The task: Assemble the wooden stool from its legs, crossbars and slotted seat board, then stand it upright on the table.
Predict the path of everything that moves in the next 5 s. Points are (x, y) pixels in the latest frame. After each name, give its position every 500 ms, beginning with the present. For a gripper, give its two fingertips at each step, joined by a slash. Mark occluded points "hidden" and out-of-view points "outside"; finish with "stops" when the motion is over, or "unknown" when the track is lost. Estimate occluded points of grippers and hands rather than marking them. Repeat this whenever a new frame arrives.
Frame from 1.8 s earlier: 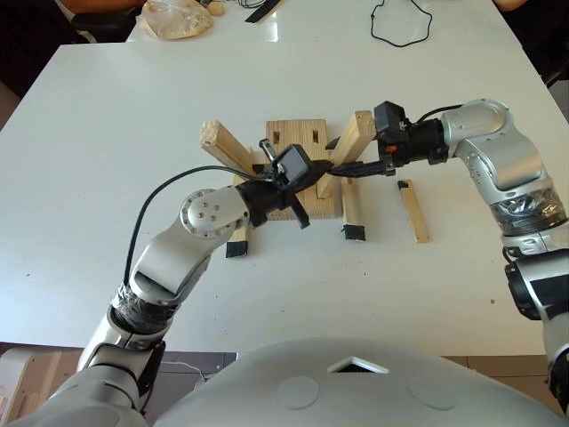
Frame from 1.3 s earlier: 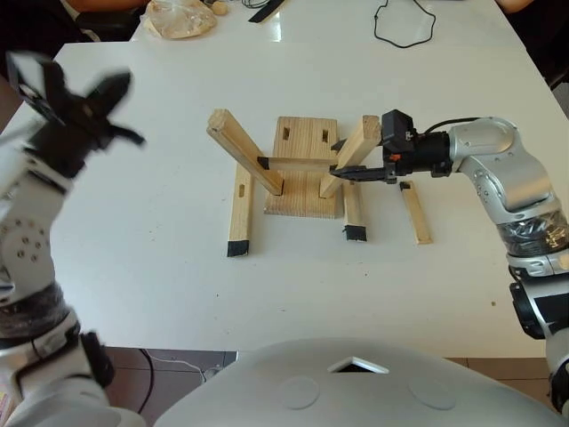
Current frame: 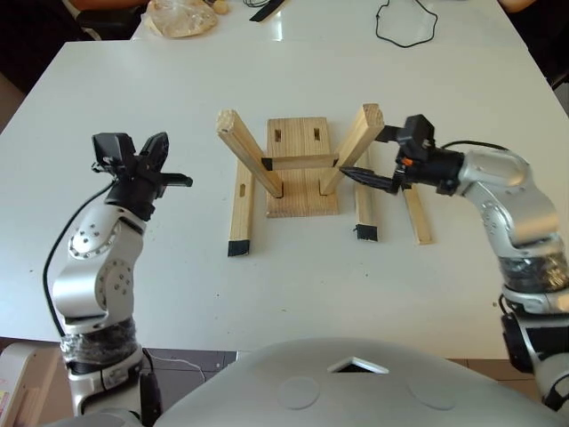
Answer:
partly assembled wooden stool: (300, 160) (300, 160) (300, 160) (302, 161) (303, 161) (303, 161) (303, 161) (303, 162) (298, 164) (274, 177) (258, 171)
wooden leg with black tip: (242, 202) (242, 202) (242, 202) (242, 202) (242, 202) (242, 202) (242, 202) (241, 202) (239, 201) (230, 198) (204, 182)
left gripper: (163, 133)/(166, 134) (196, 152)/(200, 152) (182, 133)/(186, 133) (202, 134)/(205, 134) (241, 115)/(244, 116) (267, 77)/(270, 80) (271, 95)/(274, 99) (259, 151)/(263, 154) (251, 195)/(255, 198) (260, 193)/(262, 197) (220, 172)/(222, 175)
right gripper: (357, 132)/(339, 169) (402, 125)/(376, 139) (423, 108)/(418, 109) (401, 122)/(396, 124) (358, 109)/(354, 112) (333, 70)/(330, 75) (331, 84)/(328, 89) (343, 131)/(340, 136) (346, 172)/(343, 177) (310, 188)/(309, 195) (322, 146)/(320, 149)

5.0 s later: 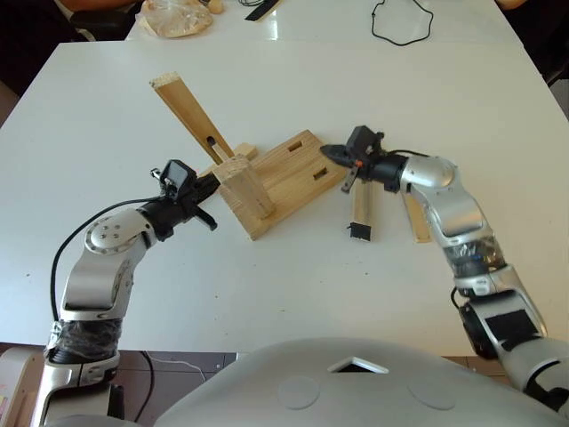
partly assembled wooden stool: (258, 171) (260, 170) (264, 170) (270, 166) (276, 161) (279, 159) (279, 160) (285, 158) (299, 152) stops
wooden leg with black tip: (363, 189) (365, 186) (367, 188) (370, 190) (373, 191) stops
left gripper: (220, 172)/(222, 175) (220, 218)/(223, 221) (236, 221)/(239, 223) (238, 201)/(241, 204) (231, 167)/(234, 170) (240, 171)/(243, 174) (260, 200)/(263, 203) (267, 210)/(270, 213) (250, 191)/(253, 193) (190, 165)/(193, 167) (69, 123)/(74, 123)
right gripper: (322, 146)/(320, 149) (352, 141)/(350, 143) (350, 155)/(349, 158) (349, 181)/(348, 184) (349, 213)/(347, 217) (344, 212)/(343, 216) (338, 189)/(336, 193) (333, 184)/(332, 188) (344, 196)/(342, 200) (394, 177)/(388, 180) (432, 192)/(409, 197)

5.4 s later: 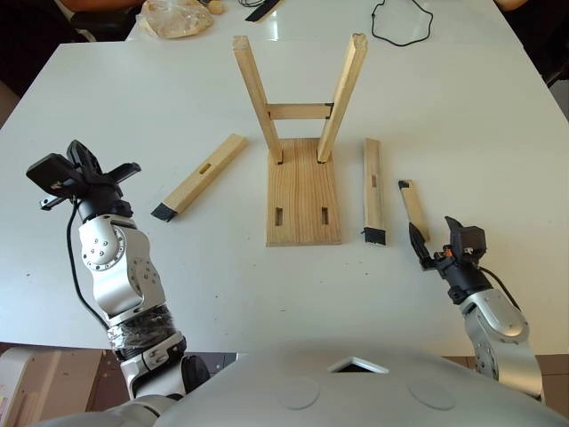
thin wooden crossbar: (414, 212) (414, 212) (420, 210) (465, 127) (421, 47) (371, 8) (331, 36) (301, 55) (289, 44) (276, 32) (132, 130)
left gripper: (73, 141)/(77, 141) (86, 142)/(91, 142) (89, 150)/(93, 150) (81, 74)/(85, 74) (153, 23)/(169, 23) (237, 0)/(260, 0) (261, 0)/(291, 0) (264, 0)/(291, 0) (242, 0)/(268, 0) (220, 0)/(245, 0) (128, 102)/(145, 114)
right gripper: (445, 216)/(410, 222) (432, 225)/(405, 231) (434, 228)/(416, 230) (462, 141)/(454, 144) (425, 51)/(416, 54) (388, 11)/(379, 20) (367, 64)/(360, 81) (358, 88)/(353, 105) (370, 71)/(366, 84) (381, 54)/(380, 64) (377, 61)/(361, 76)

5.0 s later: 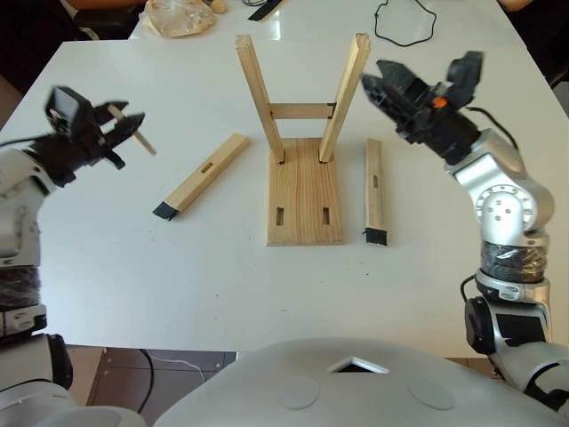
wooden leg with black tip: (202, 177) (240, 193) (247, 196) (247, 196) (251, 202) (251, 200) (251, 188) (251, 182) (250, 189) stops
thin wooden crossbar: (132, 130) (194, 140) (221, 149) (229, 165) (234, 175) (235, 173) (235, 159) (234, 154) (237, 160) (236, 165) (236, 165)
left gripper: (128, 102)/(145, 114) (192, 111)/(204, 124) (224, 124)/(232, 138) (233, 141)/(240, 156) (242, 156)/(246, 171) (243, 155)/(245, 171) (241, 140)/(244, 154) (232, 126)/(238, 137) (190, 92)/(208, 94) (195, 76)/(222, 66) (179, 57)/(208, 46)
right gripper: (377, 61)/(361, 76) (367, 85)/(350, 99) (362, 93)/(345, 108) (359, 90)/(343, 105) (357, 90)/(341, 104) (355, 96)/(339, 109) (350, 105)/(333, 117) (348, 116)/(333, 126) (368, 126)/(351, 132) (388, 118)/(370, 122) (374, 126)/(357, 131)

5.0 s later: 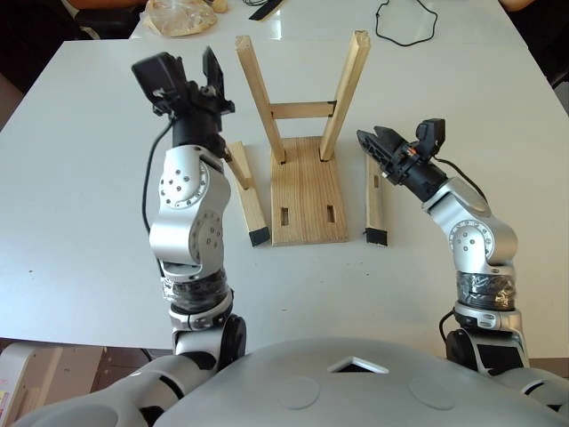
wooden leg with black tip: (250, 193) (250, 193) (250, 193) (250, 193) (249, 194) (245, 194) (258, 131) (271, 69) (297, 43) (345, 73) (373, 87)
thin wooden crossbar: (236, 165) (236, 165) (235, 166) (235, 165) (237, 165) (232, 165) hidden hidden hidden (262, 20) (265, 32)
left gripper: (179, 57)/(208, 46) (197, 94)/(224, 86) (210, 144)/(241, 140) (227, 186)/(260, 185) (236, 208)/(265, 206) (229, 215)/(251, 216) (243, 143)/(268, 148) (257, 72)/(286, 81) (274, 50)/(304, 68) (295, 105)/(320, 137) (305, 134)/(327, 173)
right gripper: (374, 126)/(357, 131) (368, 130)/(350, 134) (366, 138)/(348, 143) (362, 146)/(345, 151) (360, 152)/(342, 158) (357, 155)/(340, 159) (370, 95)/(352, 98) (383, 36)/(364, 37) (383, 0)/(379, 8) (362, 0)/(399, 29) (347, 12)/(384, 45)

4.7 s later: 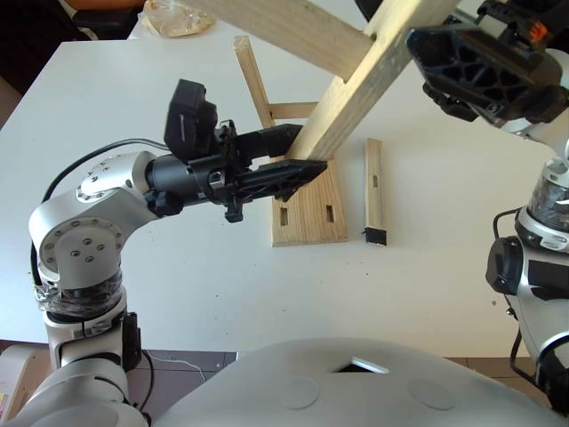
wooden leg with black tip: (365, 85) (378, 89) (373, 111) (369, 133) (382, 164) (384, 165) (382, 170) (374, 172) (363, 176) stops
thin wooden crossbar: (262, 20) (267, 41) (287, 88) (308, 136) (317, 170) (319, 170) (317, 174) (312, 177) (304, 184) stops
left gripper: (304, 127)/(327, 165) (306, 139)/(326, 178) (253, 121)/(276, 143) (201, 104)/(225, 109) (180, 114)/(186, 120) (169, 95)/(175, 102) (176, 94)/(181, 102) (182, 101)/(187, 108) (176, 112)/(185, 118) (152, 121)/(172, 124) (128, 129)/(159, 130)
right gripper: (354, 0)/(406, 37) (342, 20)/(369, 51) (341, 71)/(352, 98) (340, 121)/(335, 145) (349, 153)/(348, 179) (351, 154)/(350, 181) (349, 159)/(349, 185) (342, 162)/(344, 188) (340, 169)/(338, 193) (359, 170)/(348, 192) (379, 171)/(359, 192)

